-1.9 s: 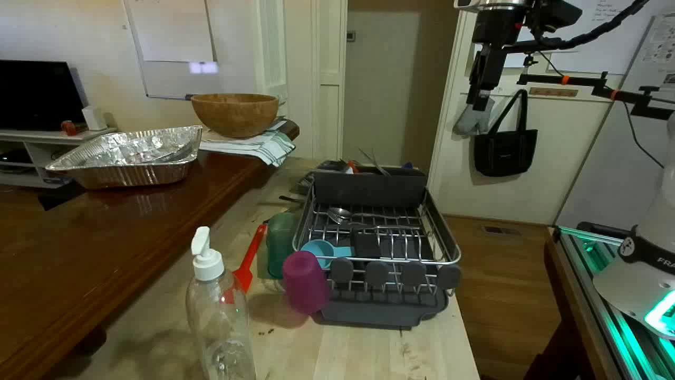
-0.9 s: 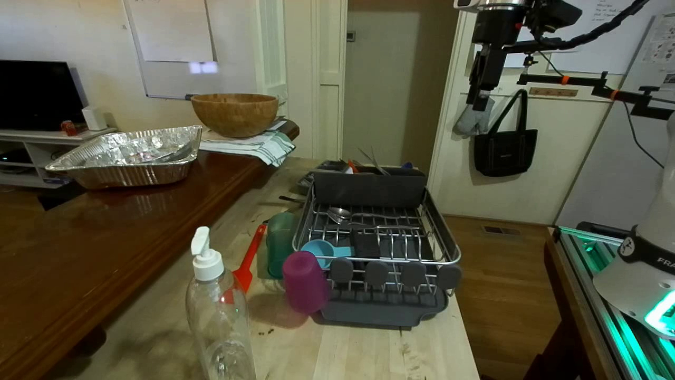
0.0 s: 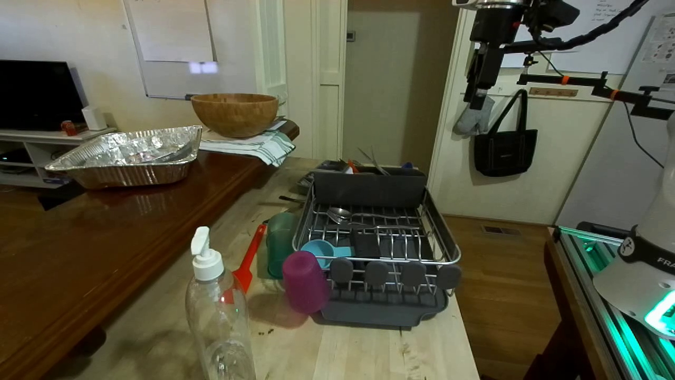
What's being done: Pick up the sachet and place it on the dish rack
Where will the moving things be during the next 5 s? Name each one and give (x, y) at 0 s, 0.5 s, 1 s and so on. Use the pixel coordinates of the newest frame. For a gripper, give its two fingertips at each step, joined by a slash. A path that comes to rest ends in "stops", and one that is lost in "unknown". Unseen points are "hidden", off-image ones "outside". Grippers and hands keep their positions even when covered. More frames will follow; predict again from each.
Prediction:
gripper: (468, 103)/(475, 110) (443, 89)/(447, 100) (427, 97)/(428, 107) (426, 101)/(424, 111) (411, 123)/(405, 134) (416, 111)/(408, 124) (413, 110)/(403, 122) (407, 120)/(399, 132) (393, 143)/(393, 155) (391, 147)/(392, 158) (379, 162)/(384, 173)

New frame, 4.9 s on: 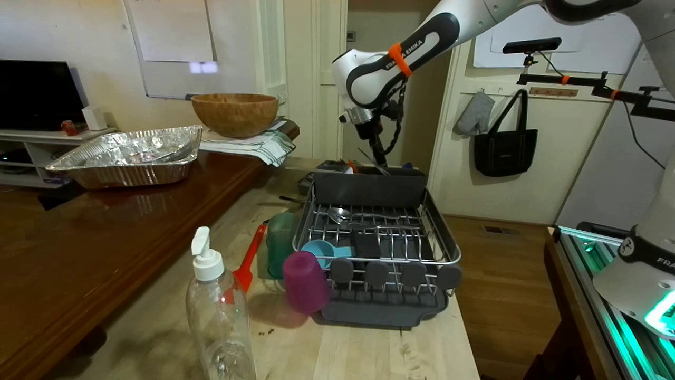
purple and white sachet: hidden hidden hidden hidden hidden (372, 127) (384, 136) (397, 152) (399, 170) (374, 198) (366, 201)
gripper: (382, 159)/(386, 171) (370, 165)/(375, 176) (364, 172)/(367, 182) (367, 177)/(368, 180) (368, 164)/(368, 164) (383, 131)/(383, 131) (406, 132)/(406, 132) (427, 155)/(428, 155) (424, 169)/(424, 170) (397, 197)/(397, 198) (389, 197)/(389, 198)

